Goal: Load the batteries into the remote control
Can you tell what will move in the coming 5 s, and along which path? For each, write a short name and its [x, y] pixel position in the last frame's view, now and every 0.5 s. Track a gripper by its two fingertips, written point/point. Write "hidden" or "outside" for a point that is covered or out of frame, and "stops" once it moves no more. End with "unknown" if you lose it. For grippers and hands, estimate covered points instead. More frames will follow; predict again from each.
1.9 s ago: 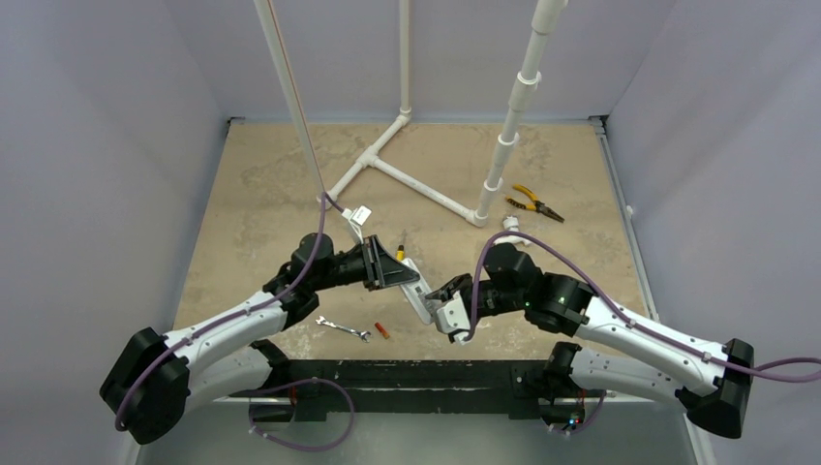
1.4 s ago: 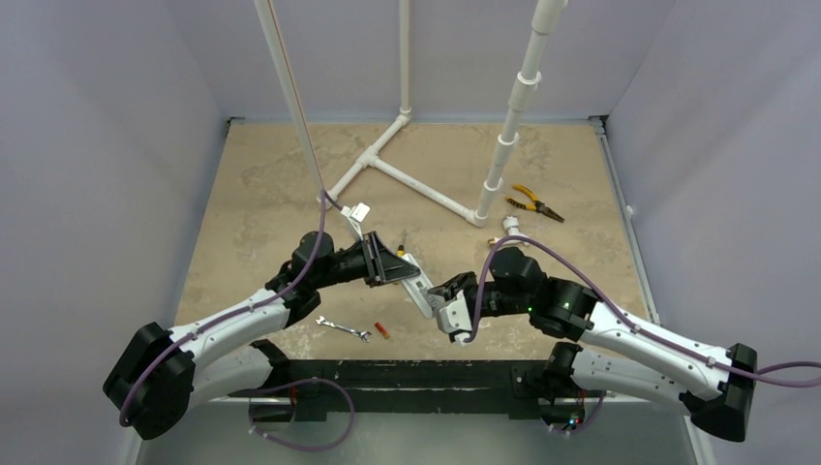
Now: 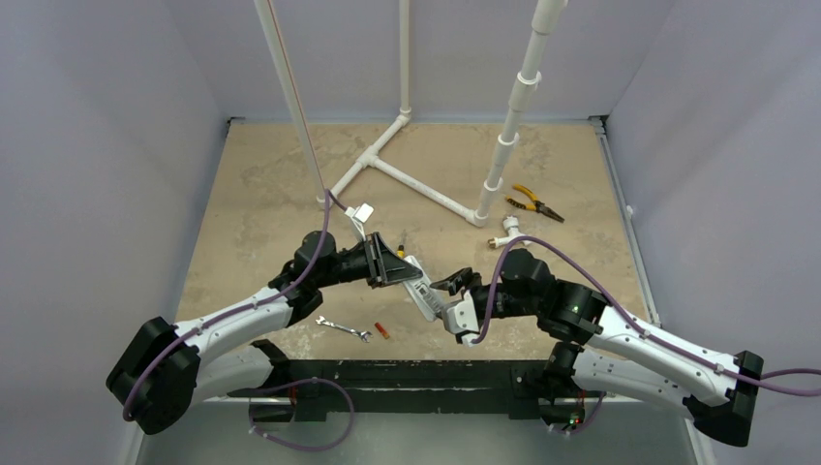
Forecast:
white remote control: [421, 288] [422, 290] [423, 289] [424, 286] [422, 285] [419, 286] [416, 286] [410, 283] [401, 277] [375, 272] [366, 266]
white battery cover: [428, 299] [429, 301] [431, 301] [432, 299] [431, 295] [430, 293] [429, 290] [435, 279] [448, 258] hidden hidden
robot's left gripper: [419, 273]/[422, 272] [420, 275]/[423, 273] [422, 274]/[424, 272] [422, 272]/[424, 270] [419, 271]/[421, 269] [415, 271]/[418, 269] [412, 272]/[415, 269] [411, 272]/[415, 270] [397, 265]/[400, 262] [370, 259]/[375, 257] [359, 251]/[364, 249]
robot's right gripper: [436, 312]/[430, 286] [437, 313]/[431, 286] [436, 316]/[430, 289] [435, 283]/[441, 269] [426, 289]/[440, 276] [423, 300]/[436, 286] [425, 301]/[431, 295] [429, 296]/[431, 294] [450, 265]/[452, 264] [455, 277]/[457, 276] [453, 284]/[456, 282]

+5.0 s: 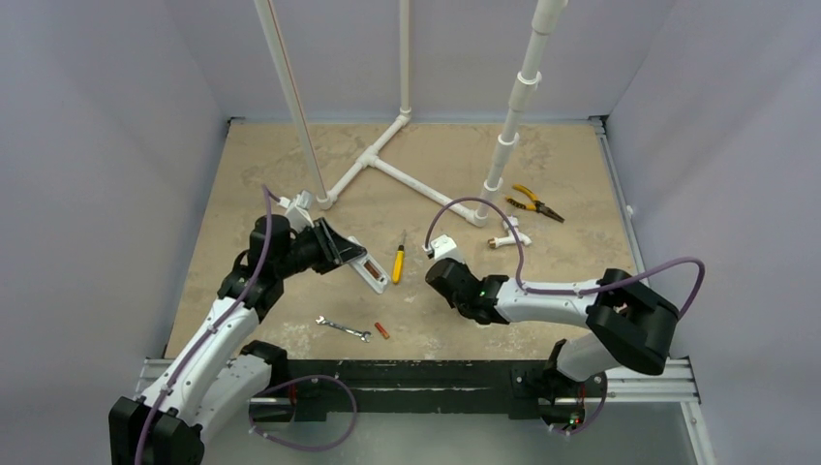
white remote control: [366, 266] [367, 265] [364, 265] [343, 273] [333, 281] [331, 284] [333, 284] [333, 283] [334, 280] [343, 269] [369, 262]
red-orange battery: hidden hidden hidden [376, 274] hidden hidden hidden hidden hidden [385, 241] [416, 262]
robot's left gripper: [360, 251]/[364, 249] [362, 251]/[366, 249] [357, 251]/[362, 250] [338, 259]/[344, 258] [324, 271]/[330, 269] [327, 270]/[333, 269] [328, 269]/[334, 267] [328, 269]/[334, 267] [328, 266]/[334, 265] [337, 253]/[342, 252] [363, 239]/[365, 241]
robot's right gripper: [453, 285]/[457, 283] [436, 286]/[454, 275] [420, 270]/[444, 259] [393, 275]/[412, 258] [370, 287]/[378, 263] [374, 283]/[381, 261] [374, 279]/[379, 262] [375, 279]/[380, 263] [377, 274]/[378, 272] [386, 238]/[388, 236] [426, 268]/[427, 265]

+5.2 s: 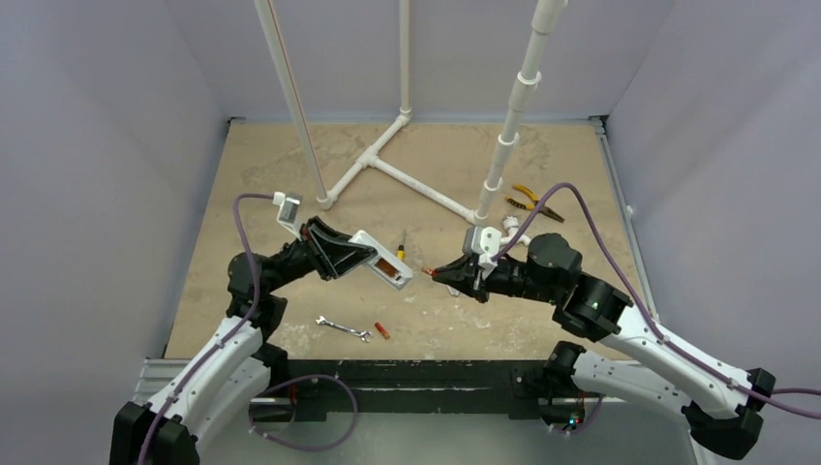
white remote control: [380, 259] [391, 268] [396, 263] [406, 256] [409, 253] [410, 252] [411, 251] [412, 260] [413, 269] [414, 278] [414, 285]
red-orange battery: [430, 271] [432, 273] [438, 257] [431, 255] [421, 257] hidden hidden hidden hidden [418, 285] [419, 293]
robot's left gripper: [375, 244]/[376, 248] [389, 254]/[387, 260] [392, 249]/[391, 253] [404, 240]/[404, 243] [408, 239]/[408, 240] [407, 237]/[407, 238] [407, 236]/[408, 236] [409, 237]/[410, 237] [413, 246]/[413, 245] [409, 263]/[409, 262] [412, 271]/[412, 271]
robot's right gripper: [434, 273]/[435, 270] [436, 276]/[437, 273] [444, 262]/[445, 259] [432, 257]/[434, 254] [422, 262]/[423, 259] [418, 261]/[422, 257] [415, 265]/[423, 256] [416, 265]/[426, 253] [422, 262]/[432, 245] [439, 287]/[439, 266] [434, 309]/[429, 294]

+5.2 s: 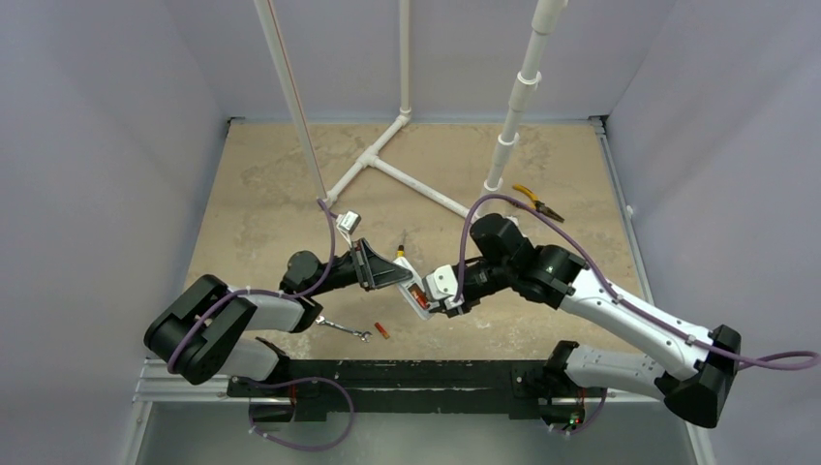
white remote control: [414, 288] [414, 290] [414, 290] [414, 291] [414, 293] [410, 285] [398, 268] [382, 250] [371, 247] [361, 245] [353, 245]
red-orange battery: [419, 297] [419, 299] [419, 299] [418, 300] [417, 302] [414, 295] [402, 277] [387, 257] [376, 253] [367, 251] [359, 250]
robot's left gripper: [412, 273]/[412, 272] [413, 275]/[413, 274] [413, 275]/[413, 274] [413, 276]/[414, 275] [414, 276]/[414, 275] [414, 274]/[414, 273] [406, 263]/[407, 262] [375, 233]/[376, 233] [370, 241]/[372, 241] [355, 231]/[358, 230] [344, 230]/[347, 228]
robot's right gripper: [429, 309]/[424, 295] [425, 310]/[421, 299] [424, 309]/[420, 301] [421, 308]/[418, 300] [415, 305]/[414, 302] [408, 296]/[408, 293] [437, 234]/[448, 219] [430, 285]/[443, 273] [395, 318]/[411, 299] [381, 334]/[397, 316] [380, 333]/[388, 323]

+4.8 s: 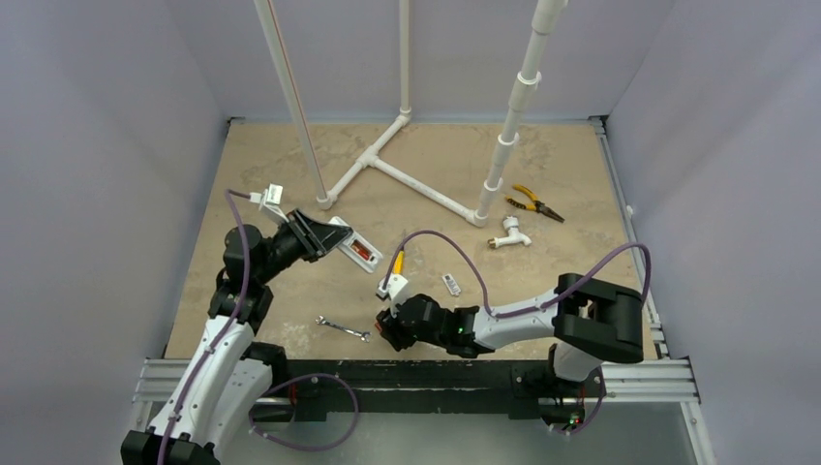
robot's right gripper: [381, 333]/[390, 321] [377, 336]/[383, 328] [385, 330]/[386, 328] [408, 329]/[409, 326] [423, 313]/[423, 310] [424, 324]/[423, 322] [427, 329]/[415, 314] [424, 328]/[416, 311] [415, 333]/[408, 320] stops

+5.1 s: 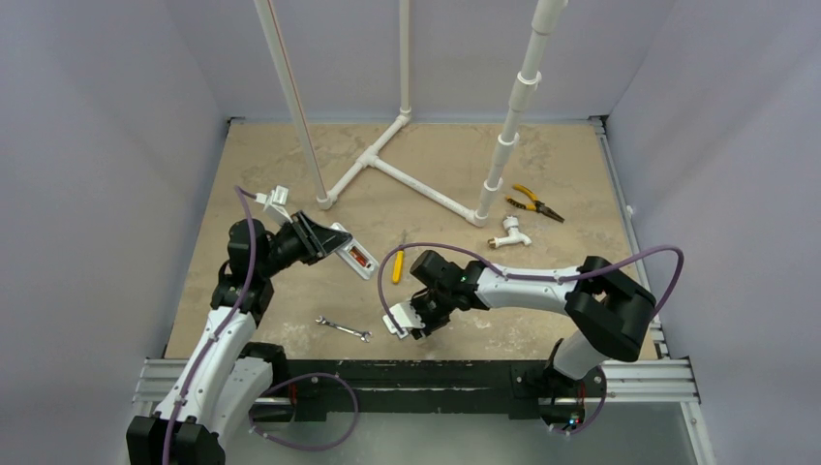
white remote control: [353, 250] [355, 251] [369, 256] [379, 259] [383, 257] [388, 256] [392, 256] stops
red-orange battery: [359, 257] [361, 258] [376, 265] [383, 268] [388, 266] [392, 265] [396, 265] stops
red-orange battery: hidden hidden [427, 286] [424, 270] [419, 258] [413, 252] [407, 255] [402, 257] stops
robot's left gripper: [346, 236]/[349, 234] [346, 235]/[350, 234] [366, 239]/[369, 241] [374, 249]/[377, 255] [375, 238]/[379, 241] [388, 240]/[391, 239] [391, 240]/[393, 239] stops
robot's right gripper: [419, 330]/[414, 322] [419, 327]/[418, 325] [422, 287]/[423, 284] [435, 260]/[437, 257] [423, 256]/[425, 254] [401, 246]/[403, 243] [396, 248]/[397, 246] [395, 251]/[396, 248] [400, 258]/[401, 255] [401, 264]/[405, 256] [404, 272]/[414, 252]

